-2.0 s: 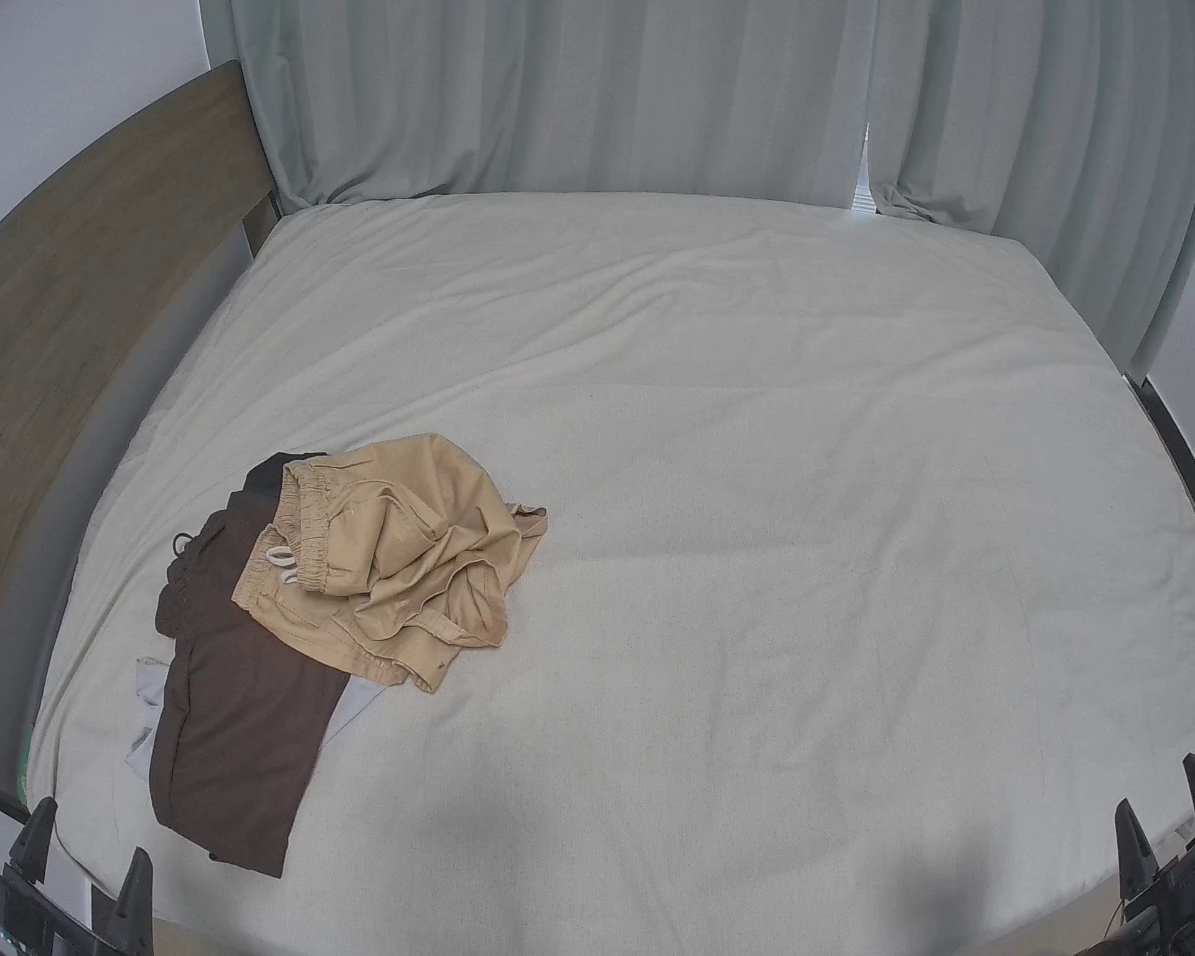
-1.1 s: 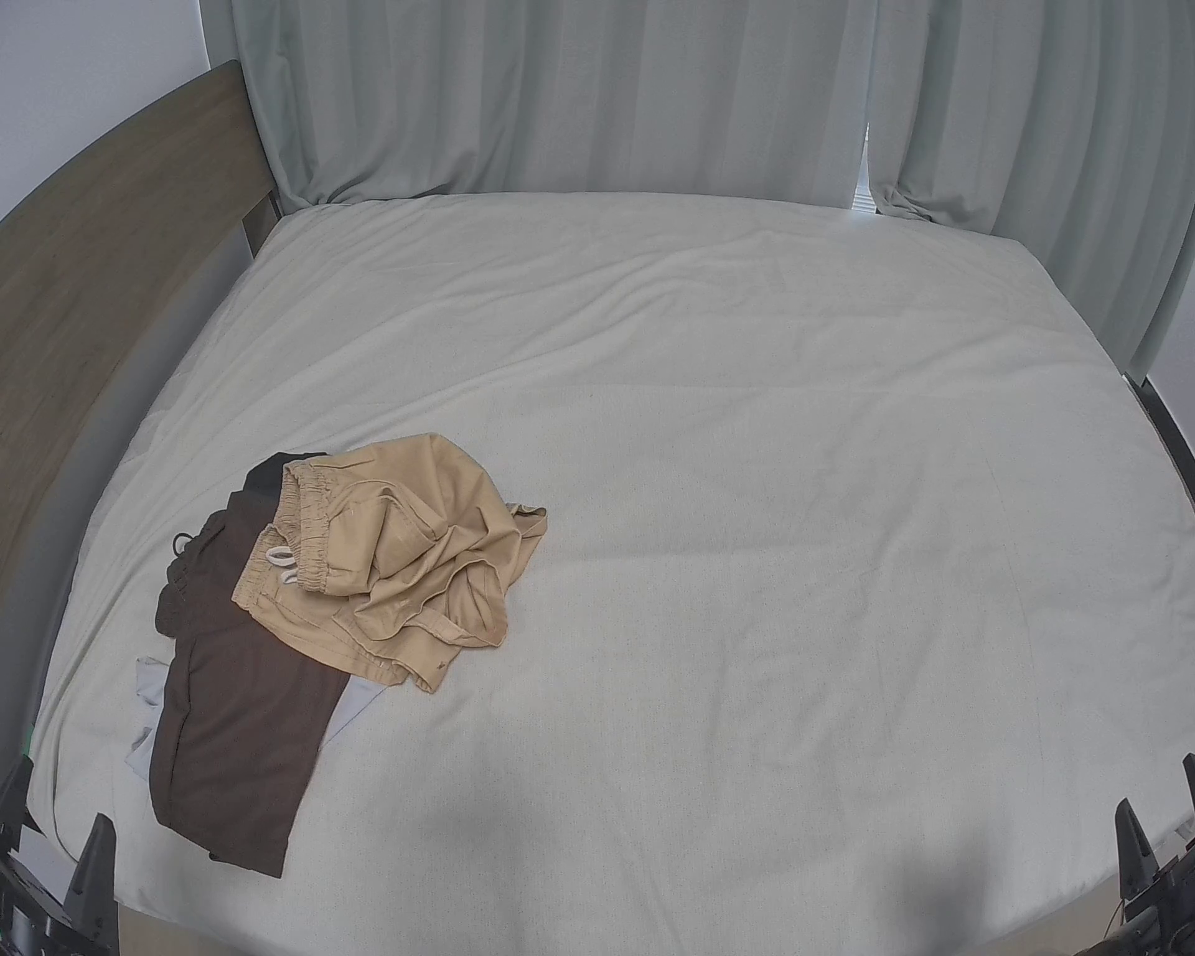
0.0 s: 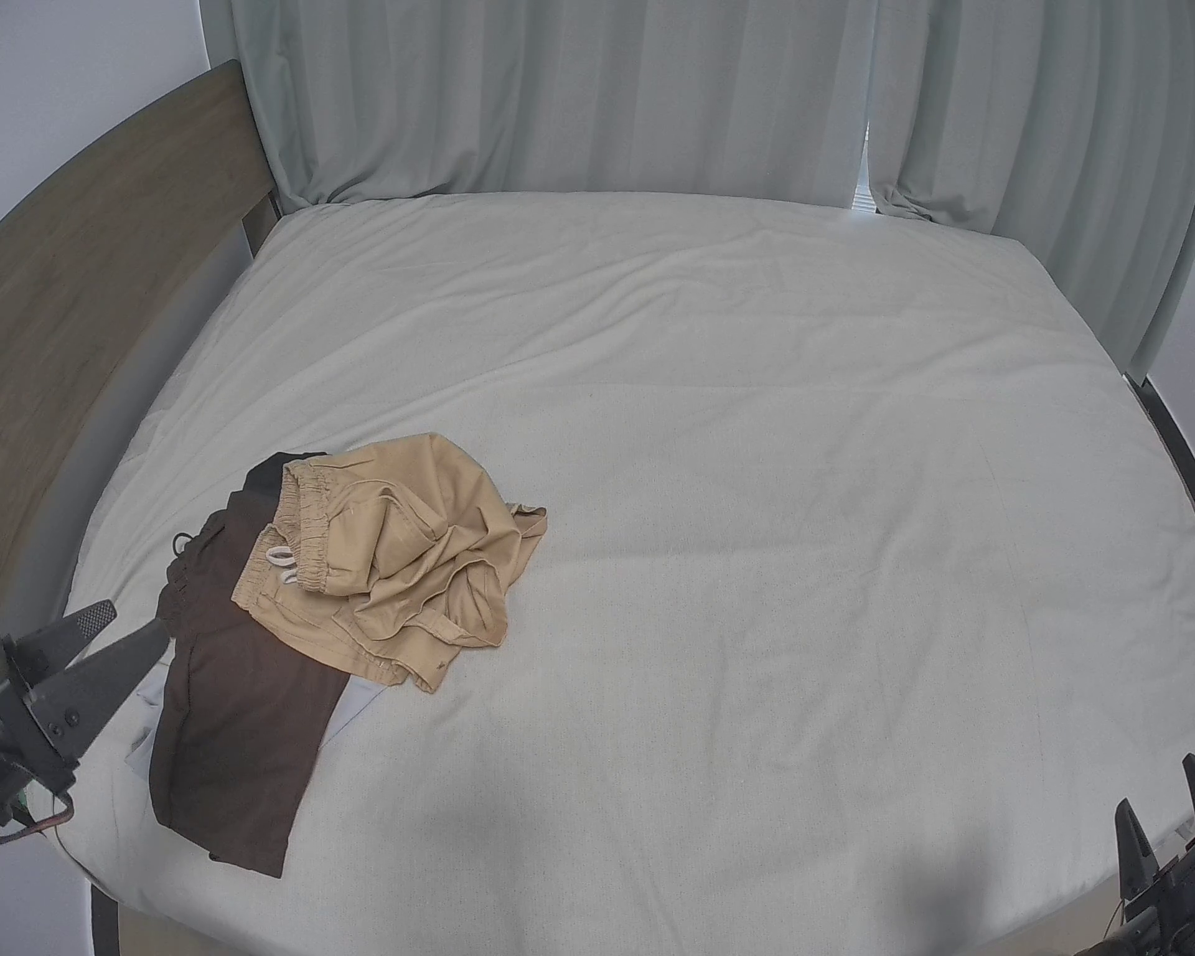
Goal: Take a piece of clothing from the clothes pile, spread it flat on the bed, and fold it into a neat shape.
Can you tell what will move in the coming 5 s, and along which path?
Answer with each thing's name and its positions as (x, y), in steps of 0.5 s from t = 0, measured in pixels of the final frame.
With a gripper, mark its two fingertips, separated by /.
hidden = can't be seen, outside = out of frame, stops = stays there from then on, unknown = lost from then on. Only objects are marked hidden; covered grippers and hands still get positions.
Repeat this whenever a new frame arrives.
robot's left gripper: (106, 602)/(152, 627) (154, 536)/(200, 527) (192, 546)/(239, 525) (226, 530)/(276, 508) (260, 538)/(310, 512) (279, 537)/(325, 503) (303, 530)/(344, 492) (331, 515)/(367, 473) (346, 515)/(383, 475) (357, 521)/(394, 482) (373, 506)/(376, 503)

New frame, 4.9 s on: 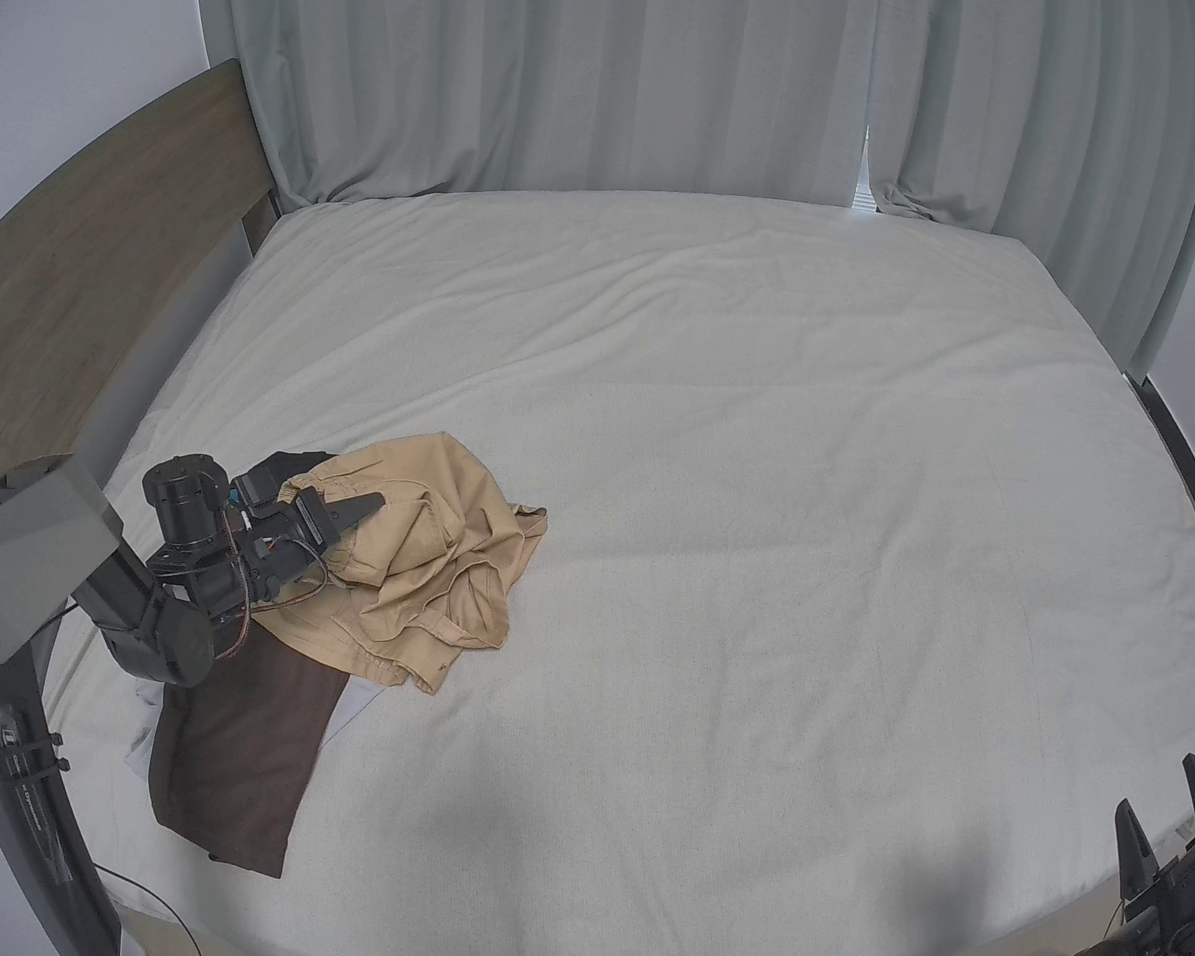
tan drawstring shorts: (398, 558) (401, 558) (406, 559) (415, 566) (429, 584) (457, 599) (487, 608) (523, 617) (594, 625) (700, 630) (824, 627)
robot's left gripper: (369, 507)/(379, 497) (361, 504)/(364, 501) (344, 501)/(347, 499) (367, 521)/(370, 519) (387, 516)/(390, 513) (435, 498)/(437, 494) (496, 488)/(498, 483) (565, 474)/(568, 469) (663, 433)/(668, 426) (804, 412)/(810, 406) (955, 376)/(962, 367)

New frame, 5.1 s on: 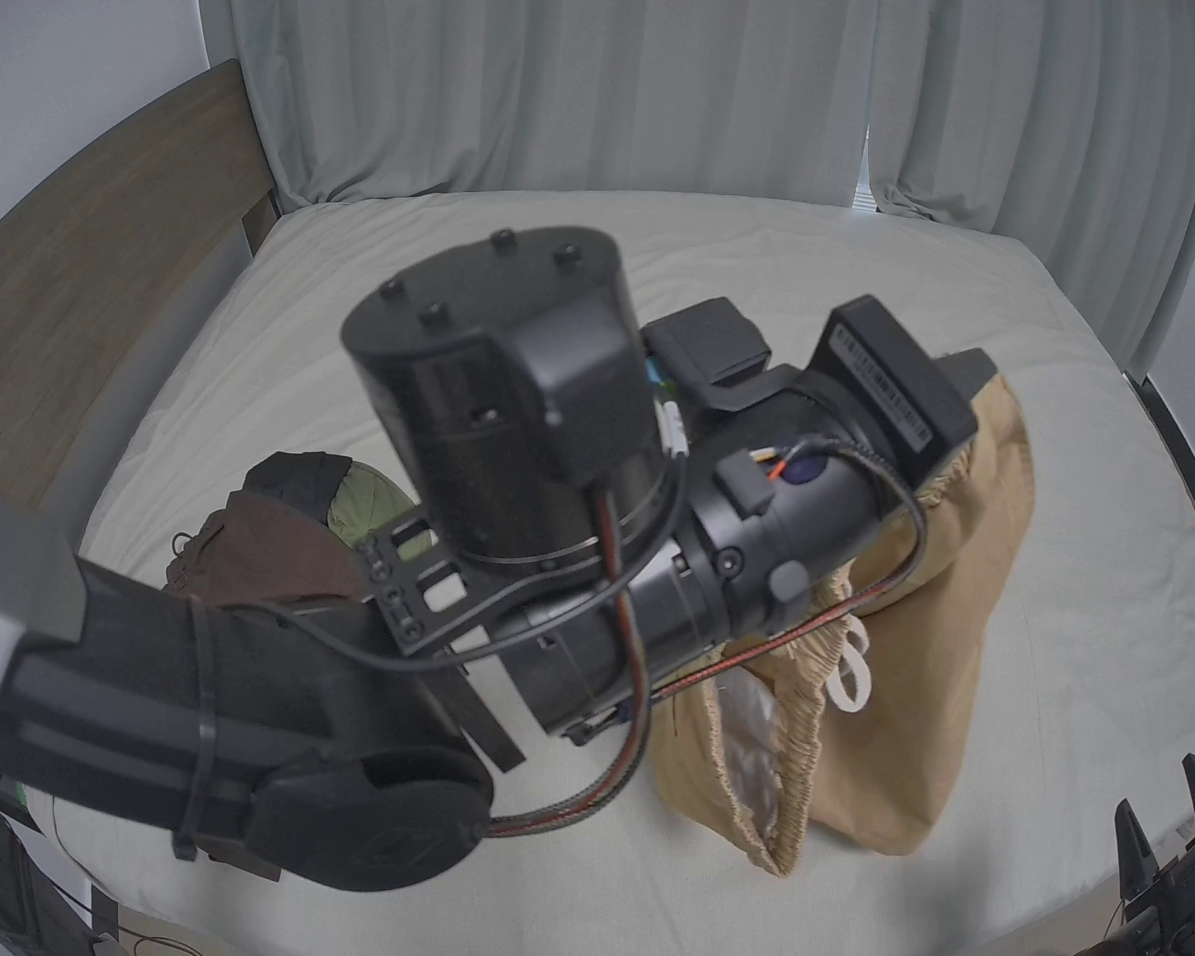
tan drawstring shorts: (850, 626) (891, 609) (721, 631) (682, 642) (659, 646) (648, 650) (642, 655) stops
robot's left gripper: (985, 365)/(992, 356) (990, 275)/(995, 263) (753, 394)/(757, 386) (622, 472)/(625, 467) (561, 504)/(565, 501) (499, 518)/(503, 516) (453, 549)/(457, 547) stops
robot's right gripper: (1128, 796)/(1189, 754) (1128, 796)/(1189, 754) (1128, 796)/(1189, 754) (1128, 796)/(1189, 754) (1128, 796)/(1189, 753) (1128, 796)/(1189, 753) (1127, 797)/(1189, 753) (1128, 796)/(1190, 752) outside (1187, 626)/outside (1091, 579)/(1110, 545)

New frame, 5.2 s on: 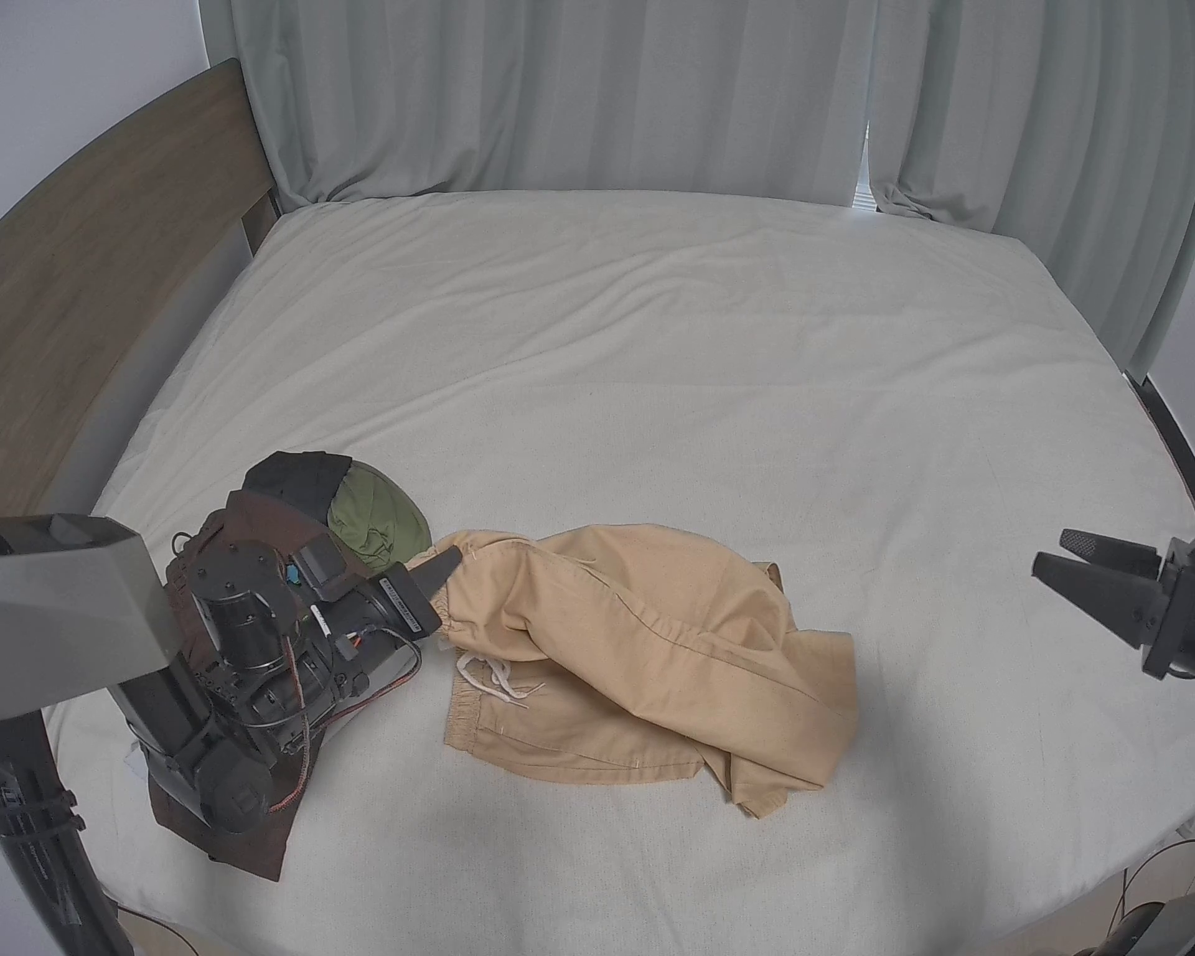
robot's left gripper: (451, 553)/(455, 551) (447, 553)/(451, 551) (434, 550)/(438, 548) stops
robot's right gripper: (1045, 552)/(1071, 528) (951, 604)/(986, 597) (898, 618)/(941, 620) (875, 645)/(917, 658) (853, 655)/(891, 679) (834, 665)/(869, 696) (806, 678)/(837, 714) (788, 685)/(810, 729) (816, 663)/(823, 705) (798, 663)/(810, 699) (796, 675)/(800, 683)

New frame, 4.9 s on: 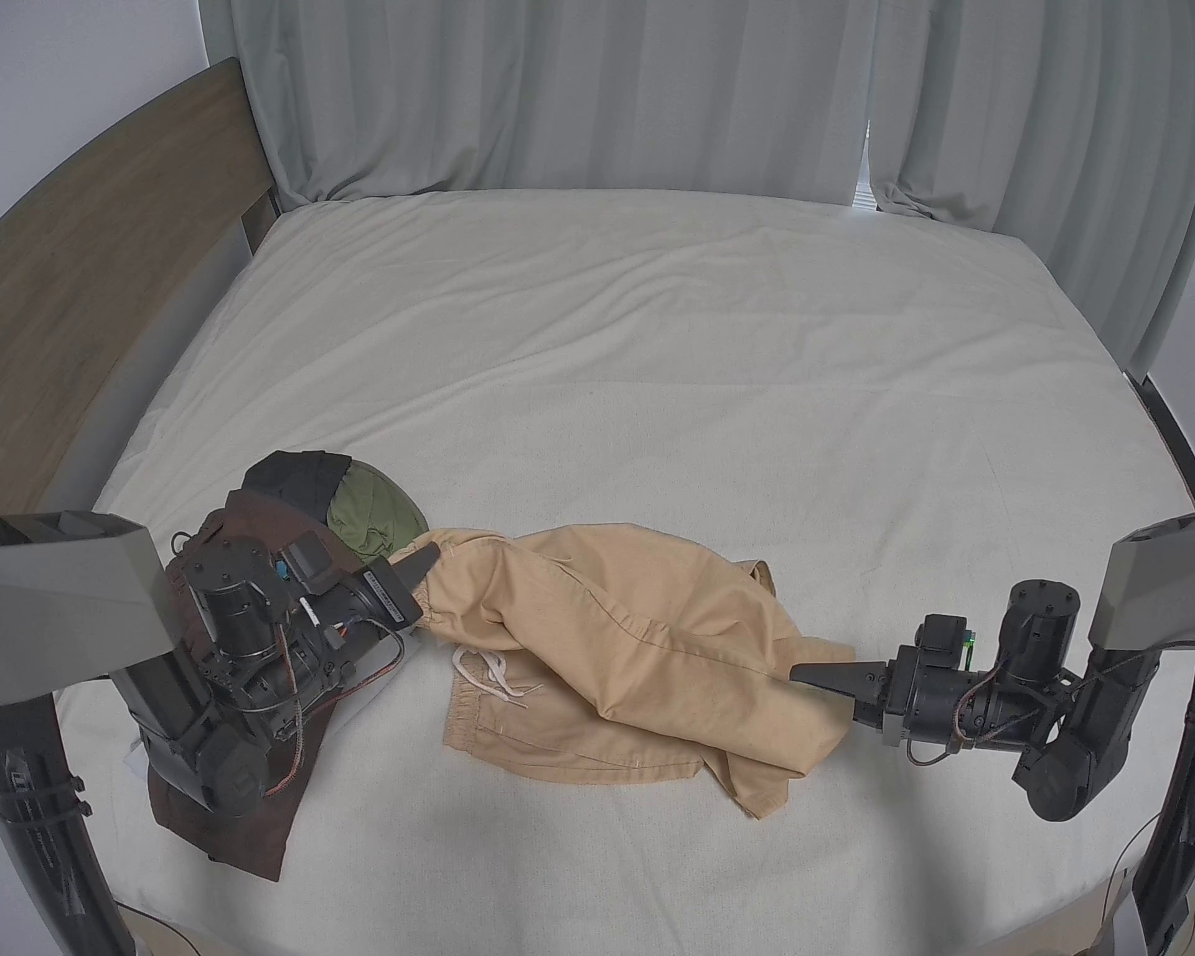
tan drawstring shorts: (633, 654) (633, 652) (634, 643) (632, 629) (630, 620) (631, 612) (634, 606) (639, 601) stops
robot's left gripper: (430, 549)/(434, 547) (431, 545)/(435, 543) (432, 523)/(436, 521) (423, 488)/(427, 487) (404, 474)/(407, 473) (388, 472)/(391, 471) (390, 475)/(393, 474) (388, 480)/(392, 480) (382, 494)/(386, 493) stops
robot's right gripper: (795, 666)/(804, 689) (802, 672)/(802, 674) (829, 628)/(830, 629) (856, 590)/(856, 591) (885, 550)/(884, 551) (904, 524)/(903, 526) (923, 503)/(922, 504) (937, 493)/(937, 494) (942, 489)/(942, 491) (942, 490)/(942, 492) (933, 457)/(933, 458)

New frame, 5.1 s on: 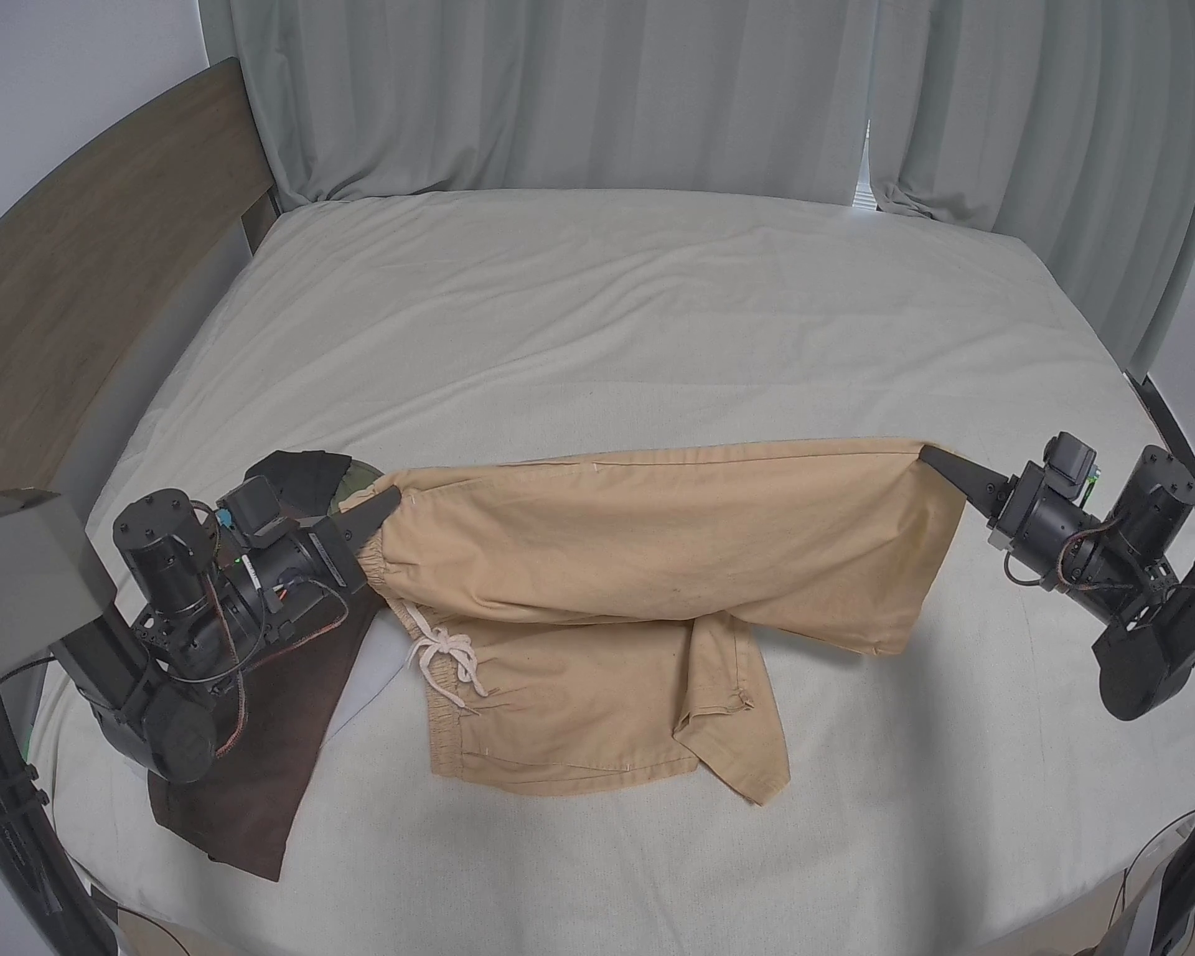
tan drawstring shorts: (639, 594) (638, 589) (637, 584) (633, 578) (629, 570) (625, 567) (618, 578) (611, 590) (611, 595) (611, 601) (611, 605)
robot's left gripper: (387, 491)/(391, 491) (394, 484)/(398, 483) (397, 463)/(401, 462) (400, 444)/(404, 443) (399, 436)/(403, 435) (406, 417)/(409, 416) (413, 420)/(416, 419) (403, 431)/(438, 416) (400, 463)/(443, 433) (366, 497)/(414, 464) (342, 511)/(398, 496)
robot's right gripper: (929, 447)/(930, 448) (911, 438)/(912, 439) (902, 425)/(902, 426) (889, 412)/(890, 413) (880, 397)/(881, 398) (871, 378)/(871, 380) (862, 386)/(863, 387) (852, 374)/(863, 388) (845, 409)/(864, 425) (822, 470)/(846, 484) (784, 528)/(810, 539)

